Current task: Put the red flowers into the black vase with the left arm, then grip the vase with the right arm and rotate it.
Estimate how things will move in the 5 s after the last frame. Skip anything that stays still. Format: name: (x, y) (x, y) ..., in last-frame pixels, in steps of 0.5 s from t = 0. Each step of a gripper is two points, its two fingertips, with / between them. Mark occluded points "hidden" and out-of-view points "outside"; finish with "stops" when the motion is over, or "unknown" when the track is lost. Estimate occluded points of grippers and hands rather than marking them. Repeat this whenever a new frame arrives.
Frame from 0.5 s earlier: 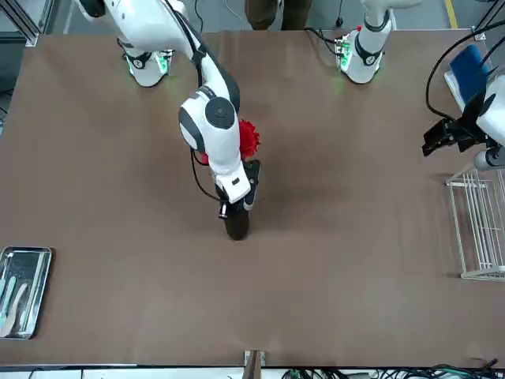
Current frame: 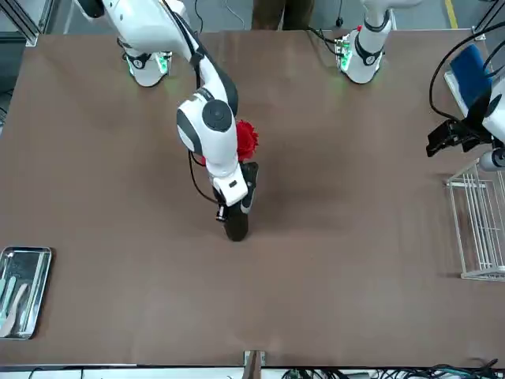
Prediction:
bunch of red roses: (230, 155) (230, 157) (230, 159) (230, 160) (231, 160) (231, 162) (230, 165) (231, 171) (232, 177) (233, 183) (232, 184)
left gripper: (221, 219)/(246, 217) (219, 223)/(244, 220) (217, 227)/(243, 224) (214, 230)/(241, 225) (213, 233)/(239, 226) (211, 235)/(237, 228) (209, 235)/(234, 229) (210, 227)/(229, 232) (213, 217)/(223, 235) (214, 208)/(217, 237) (214, 207)/(210, 238)

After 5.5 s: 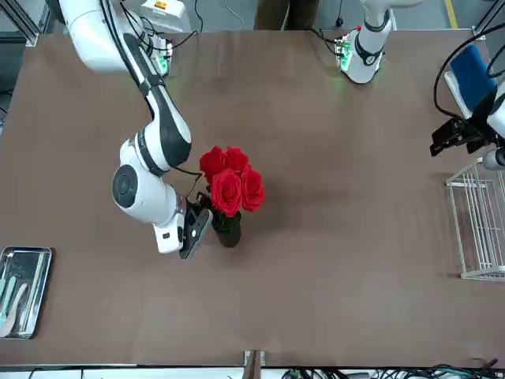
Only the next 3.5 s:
left gripper: (213, 206)/(202, 239) (197, 217)/(179, 248) (142, 202)/(119, 232) (92, 174)/(82, 183) (62, 164)/(63, 158) (57, 174)/(58, 168) (53, 170)/(55, 164) (53, 169)/(56, 163)

